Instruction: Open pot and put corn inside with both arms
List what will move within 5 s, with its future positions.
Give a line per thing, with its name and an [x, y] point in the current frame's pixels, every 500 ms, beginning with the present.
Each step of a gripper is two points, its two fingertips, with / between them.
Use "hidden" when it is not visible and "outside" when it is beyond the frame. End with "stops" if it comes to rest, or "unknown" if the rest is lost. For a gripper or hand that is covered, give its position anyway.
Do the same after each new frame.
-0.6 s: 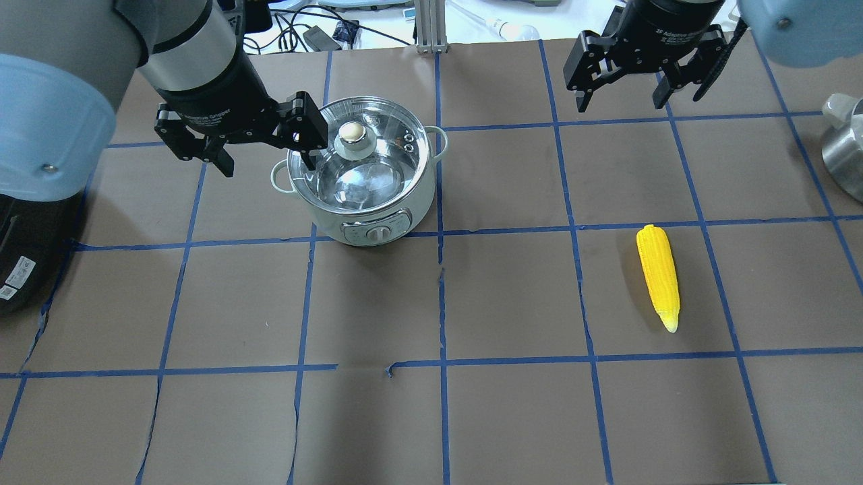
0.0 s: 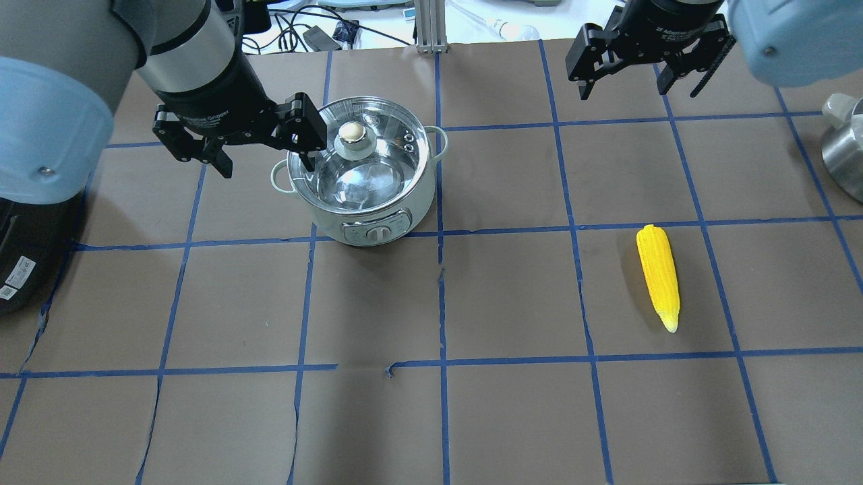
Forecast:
glass pot lid: [359, 154] [359, 154] [359, 154] [359, 154] [359, 154] [359, 154] [350, 145] [337, 132] [322, 120] [236, 138] [186, 169]
yellow corn cob: [658, 276] [658, 276] [658, 276] [658, 276] [658, 276] [658, 276] [658, 276] [658, 276] [657, 274] [626, 221] [547, 163]
robot's left gripper: [235, 172]/[309, 165] [234, 172]/[309, 165] [234, 172]/[309, 166] [236, 171]/[310, 164] [274, 150]/[336, 140] [317, 138]/[369, 128] [330, 139]/[380, 132] [341, 135]/[369, 131] [304, 103]/[332, 102] [218, 108]/[245, 111] [168, 152]/[192, 157]
robot's right gripper: [585, 93]/[656, 89] [588, 100]/[659, 95] [589, 107]/[660, 103] [591, 112]/[661, 107] [622, 144]/[687, 142] [629, 216]/[683, 216] [633, 253]/[683, 253] [632, 257]/[680, 257] [640, 261]/[671, 261] [627, 219]/[645, 219] [546, 132]/[564, 132]

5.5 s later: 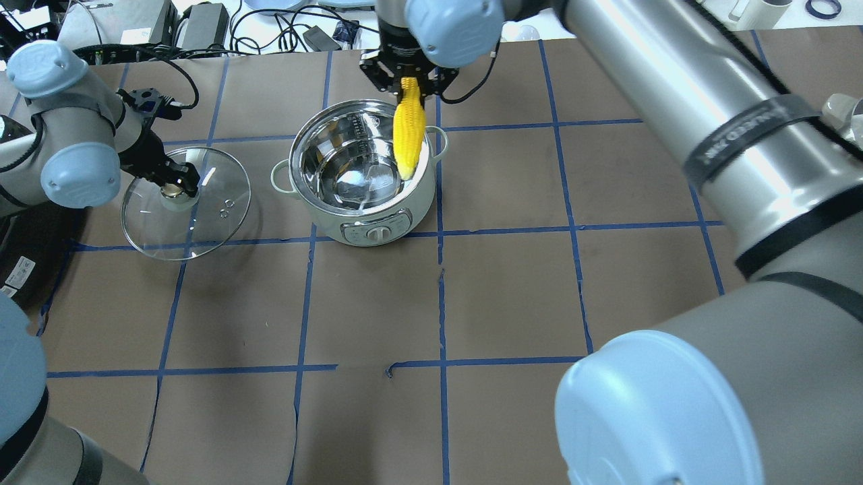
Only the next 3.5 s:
glass pot lid: [186, 202] [191, 219] stops
yellow corn cob: [409, 128] [358, 148] [354, 161] [357, 166] [362, 167] stops
robot's left gripper: [172, 186]/[195, 191] [176, 204]/[199, 209] [158, 190]/[200, 200] [137, 157]/[183, 168] [128, 132]/[186, 140] [148, 130]/[215, 131] [192, 134]/[263, 136] [195, 139]/[265, 141]
robot's right gripper: [408, 104]/[427, 105] [356, 124]/[374, 126] [352, 137]/[369, 139] [346, 141]/[373, 146] [365, 101]/[420, 106] [500, 81]/[564, 77] [588, 119]/[658, 107] [591, 121]/[661, 111]

